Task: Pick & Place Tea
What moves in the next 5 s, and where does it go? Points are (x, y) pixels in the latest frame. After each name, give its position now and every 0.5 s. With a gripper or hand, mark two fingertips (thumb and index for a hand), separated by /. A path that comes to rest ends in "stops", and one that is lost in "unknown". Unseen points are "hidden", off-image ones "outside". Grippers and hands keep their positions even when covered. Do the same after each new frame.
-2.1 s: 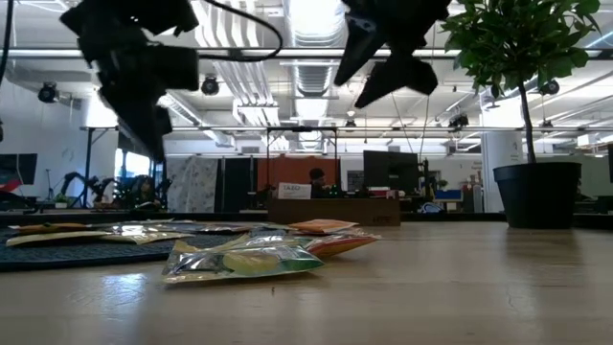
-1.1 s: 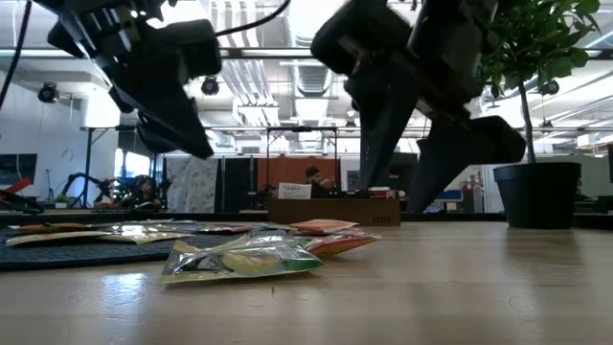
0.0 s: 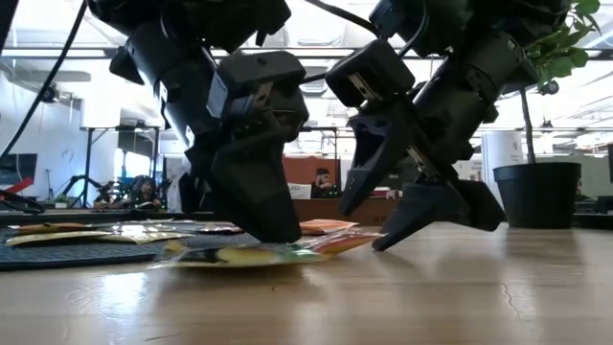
red-orange tea packet: (339, 242) (342, 235) (337, 191) (327, 133) (317, 79) (313, 74) (317, 77) (318, 77) (315, 73) (329, 86) (316, 75)
shiny green-yellow tea packet: (244, 255) (265, 253) (269, 255) stops
robot's left gripper: (283, 249)/(293, 240) (288, 246)/(298, 239) (286, 171)/(294, 160) (282, 72)/(288, 55) (286, 67)/(289, 50) (288, 87)/(290, 71) (285, 70)/(287, 53) (283, 75)/(284, 58) (280, 89)/(282, 73) (277, 77)/(277, 58) (294, 82)/(294, 63)
robot's right gripper: (345, 217)/(376, 248) (349, 225)/(358, 235) (346, 213)/(346, 213) (342, 94)/(342, 94) (334, 66)/(334, 66) (327, 55)/(327, 55) (339, 68)/(339, 68) (335, 63)/(335, 63) (334, 62)/(334, 62) (345, 72)/(345, 72) (333, 59)/(333, 59)

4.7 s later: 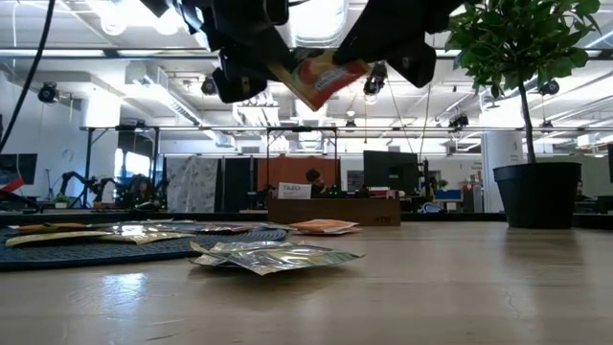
red-orange tea packet: (318, 78) (314, 73) (320, 80) (330, 85) (325, 152) (324, 174) (322, 192) (320, 201) stops
wooden tea box: (333, 212) (333, 212) (333, 212) (333, 212) (333, 212) (330, 212) (323, 212) stops
robot's left gripper: (287, 76)/(287, 58) (294, 78)/(294, 66) (299, 79)/(299, 78) (314, 89)/(314, 89) (316, 150)/(316, 150) (319, 177)/(319, 177) (309, 187)/(309, 187) (308, 193)/(308, 193) (308, 193)/(308, 193) (313, 178)/(313, 180) (312, 166)/(313, 168)
robot's right gripper: (337, 63)/(337, 63) (333, 59)/(333, 59) (343, 71)/(344, 77) (389, 72)/(401, 89) (392, 69)/(405, 83) (402, 84)/(416, 96) (406, 88)/(420, 99) (412, 100)/(427, 110) stops

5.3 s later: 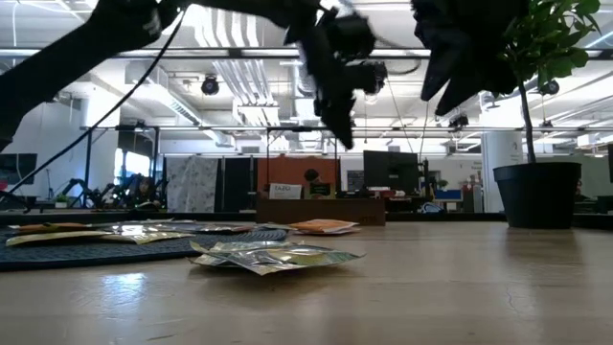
green lemon tea packet: hidden hidden hidden hidden hidden (607, 247) (604, 250) (595, 249) (584, 245) (583, 246) (577, 247)
orange tea packet: hidden hidden hidden hidden hidden (553, 245) (538, 245) (513, 241) (487, 238) stops
robot's left gripper: (346, 146)/(347, 145) (340, 163)/(340, 162) (384, 158)/(388, 154) (358, 157)/(361, 153) (295, 153)/(297, 149) (306, 133)/(312, 123) (335, 128)/(342, 117) (332, 132)/(339, 120) (346, 132)/(354, 119) (458, 158)/(472, 138) (472, 217)/(490, 202)
robot's right gripper: (425, 101)/(438, 114) (581, 92)/(581, 108) outside outside outside (529, 204)/(538, 216) outside (517, 234)/(527, 237) (540, 217)/(550, 223) outside outside

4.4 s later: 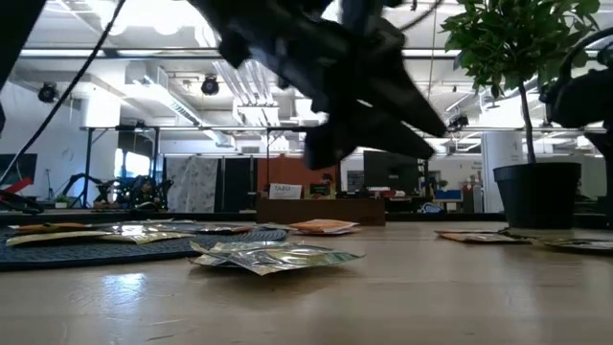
green lemon tea packet: (584, 245) (578, 247) (572, 249) (566, 248) (561, 246) (555, 245) (549, 245) (543, 245) (498, 231) (396, 156) (355, 98)
robot's left gripper: (431, 148)/(442, 130) (474, 225)/(493, 210) (473, 212)/(490, 196) (464, 242)/(483, 225) (471, 244)/(491, 226) (483, 240)/(503, 220) (486, 243)/(508, 222) (491, 239)/(505, 227) (467, 234)/(467, 234) (374, 85)/(374, 85) (326, 96)/(326, 96)
robot's right gripper: outside outside (604, 240)/outside (599, 234)/(609, 239) (607, 255)/outside (601, 262)/(611, 268) (591, 258)/(603, 265) (561, 247)/(572, 255) (548, 221)/(557, 229) (493, 70)/(489, 80) (418, 27)/(415, 45)

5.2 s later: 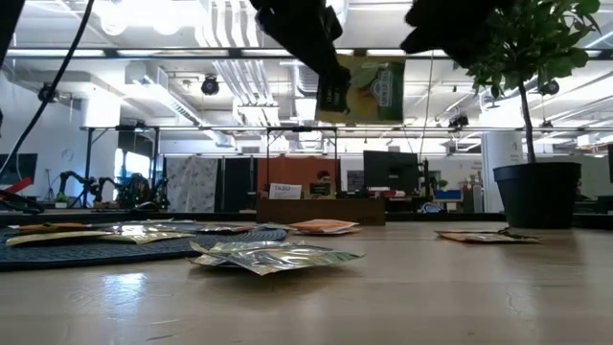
green lemon tea packet: (360, 89) (370, 83) (385, 74) (394, 69) (389, 67) (385, 33) hidden hidden hidden hidden (357, 16)
robot's left gripper: (336, 81)/(336, 81) (329, 86)/(329, 86) (360, 63)/(360, 63) (367, 57)/(367, 57) (351, 62)/(355, 54) (313, 31)/(321, 19) (308, 15)/outside (316, 15)/outside (334, 9)/outside (342, 5)/outside (340, 16)/(340, 16)
robot's right gripper: (407, 27)/(403, 51) (400, 39)/(397, 58) (396, 46)/(392, 63) (397, 55)/(397, 56) (397, 59)/(397, 59) (388, 29)/(388, 29) outside outside outside outside (363, 6)/(366, 13)

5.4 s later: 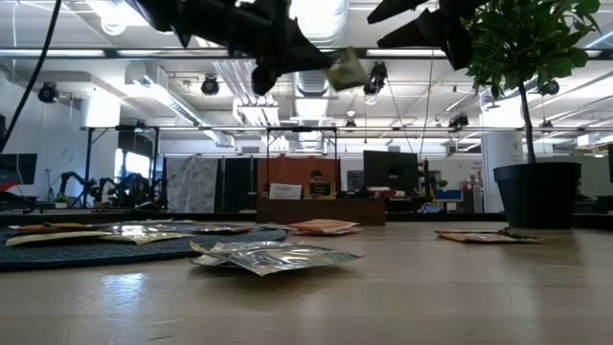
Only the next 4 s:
green lemon tea packet: (344, 69) (350, 118) (357, 167) (357, 186) (356, 200) stops
human hand: outside outside outside outside (101, 50)/(216, 0) (133, 74)/(212, 8) (133, 70)/(212, 14) outside outside
robot's left gripper: (329, 64)/(329, 64) (349, 120)/(349, 120) (347, 160)/(347, 160) (348, 175)/(348, 175) (350, 188)/(350, 188) (349, 188)/(349, 188) (346, 189)/(347, 190) (351, 174)/(353, 175) (349, 156)/(351, 154)
robot's right gripper: (368, 24)/(377, 44) (383, 48)/(392, 67) (409, 78)/(417, 91) (417, 90)/(426, 101) (419, 93)/(427, 103) (421, 97)/(430, 108) (421, 98)/(430, 109) (421, 98)/(430, 109) (430, 108)/(439, 117)

